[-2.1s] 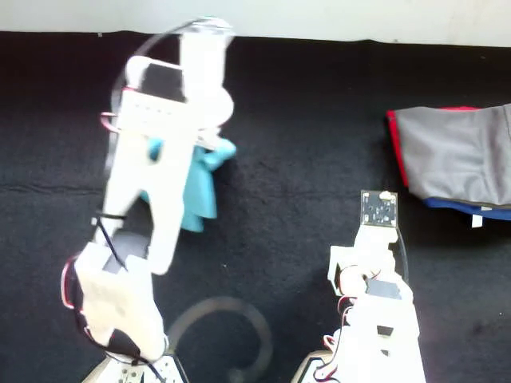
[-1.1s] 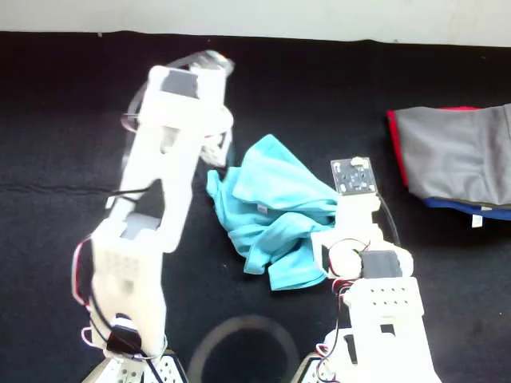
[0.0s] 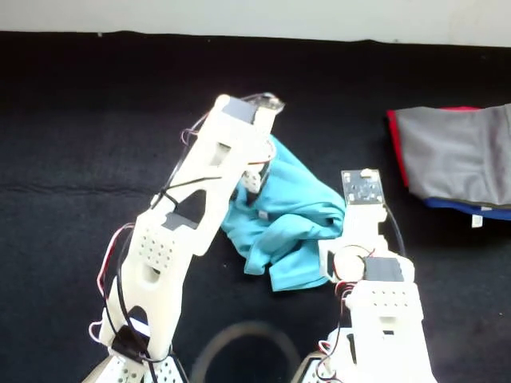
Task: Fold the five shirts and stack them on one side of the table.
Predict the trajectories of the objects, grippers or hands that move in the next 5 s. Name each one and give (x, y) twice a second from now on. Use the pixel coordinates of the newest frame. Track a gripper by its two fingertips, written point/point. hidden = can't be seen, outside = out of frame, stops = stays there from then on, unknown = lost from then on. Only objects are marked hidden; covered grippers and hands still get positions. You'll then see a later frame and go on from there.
turquoise T-shirt: (278, 214) (278, 212) (247, 203) (236, 207) (236, 207) (236, 207) (232, 200) (229, 196) (227, 195) (252, 176) (275, 165)
left gripper: (251, 204)/(233, 198) (228, 171)/(222, 168) (152, 173)/(145, 174) (133, 214)/(112, 211) (145, 224)/(113, 223) (147, 223)/(139, 222) (137, 189)/(129, 189) (134, 169)/(126, 169) (131, 158)/(124, 158) (136, 154)/(129, 154) (125, 97)/(115, 97)
right gripper: (341, 255)/(354, 255) (341, 255)/(354, 255) (341, 255)/(354, 255) (341, 255)/(354, 255) (341, 255)/(354, 255) (341, 255)/(354, 255) (313, 260)/(337, 255) (288, 268)/(317, 256) (289, 258)/(297, 255) (351, 172)/(360, 172) (412, 93)/(425, 93)

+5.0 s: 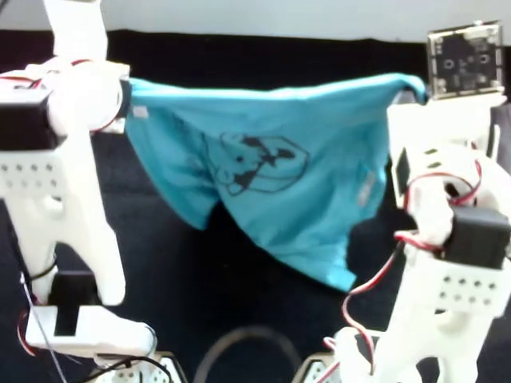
turquoise T-shirt: (275, 165) (282, 183) (288, 201) (282, 223) (269, 212) (268, 169) (263, 172) (261, 189) (259, 203) (259, 207) (259, 208)
left gripper: (125, 97)/(115, 97) (107, 116)/(96, 116) (89, 134)/(77, 135) (65, 159)/(51, 159) (75, 152)/(61, 151) (127, 107)/(118, 107) (140, 118)/(133, 118) (144, 159)/(137, 159) (147, 196)/(141, 196) (148, 220)/(141, 218) (160, 206)/(134, 200)
right gripper: (412, 93)/(425, 93) (435, 120)/(450, 117) (458, 147)/(475, 141) (476, 178)/(496, 171) (450, 132)/(468, 129) (390, 45)/(401, 45) (369, 88)/(379, 89) (363, 140)/(372, 141) (357, 190)/(366, 190) (352, 227)/(362, 226) (354, 220)/(378, 216)

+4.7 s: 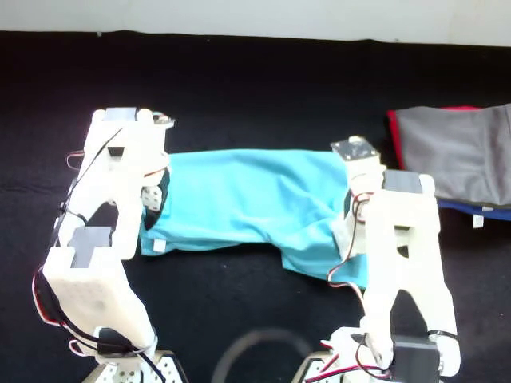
turquoise T-shirt: (259, 208) (259, 208) (259, 206) (258, 196) (260, 185) stops
left gripper: (148, 229)/(141, 227) (164, 192)/(136, 187) (161, 168)/(152, 167) (148, 162)/(141, 162) (146, 150)/(139, 150) (148, 159)/(141, 159) (159, 191)/(150, 190) (162, 202)/(154, 200) stops
right gripper: (350, 243)/(361, 241) (352, 204)/(378, 200) (336, 169)/(351, 167) (334, 160)/(342, 159) (355, 137)/(363, 137) (374, 117)/(384, 118) (364, 161)/(372, 162) (356, 200)/(364, 200) (386, 184)/(394, 185) (371, 189)/(379, 190) (376, 186)/(384, 187)

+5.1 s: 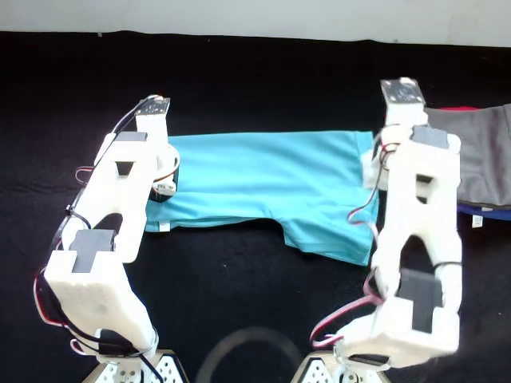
turquoise T-shirt: (262, 186) (262, 186) (262, 187) (262, 187) (262, 187) (262, 183) (262, 177) (261, 171) stops
right gripper: (377, 185)/(385, 186) (322, 236)/(337, 232) (308, 248)/(327, 241) (307, 247)/(332, 240) (315, 258)/(327, 253) (323, 238)/(330, 234) (331, 198)/(338, 195) (333, 166)/(341, 164) (332, 148)/(341, 146) (328, 141)/(339, 139) (301, 158)/(310, 156)

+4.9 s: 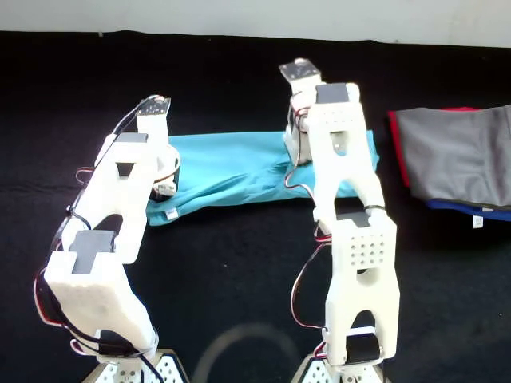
right gripper: (303, 164)/(311, 162) (296, 136)/(305, 134) (288, 157)/(297, 155) (287, 131)/(295, 128) (307, 139)/(315, 136) (304, 147)/(312, 145) (275, 156)/(283, 154) (258, 167)/(266, 164) (250, 178)/(258, 175) stops

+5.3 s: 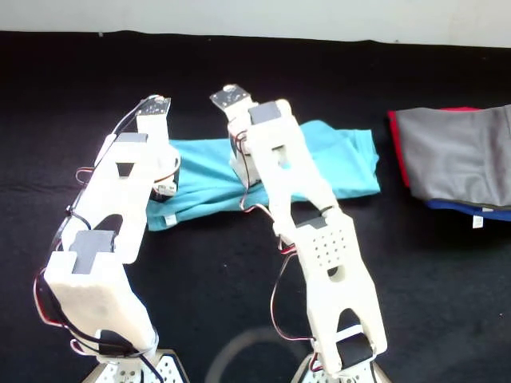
right gripper: (252, 186)/(260, 183) (255, 183)/(263, 180) (257, 188)/(265, 185) (257, 199)/(265, 196) (246, 188)/(254, 184) (236, 194)/(244, 190) (235, 200)/(243, 196) (237, 205)/(245, 201) (240, 208)/(248, 204) (246, 204)/(254, 201) (248, 200)/(256, 197)

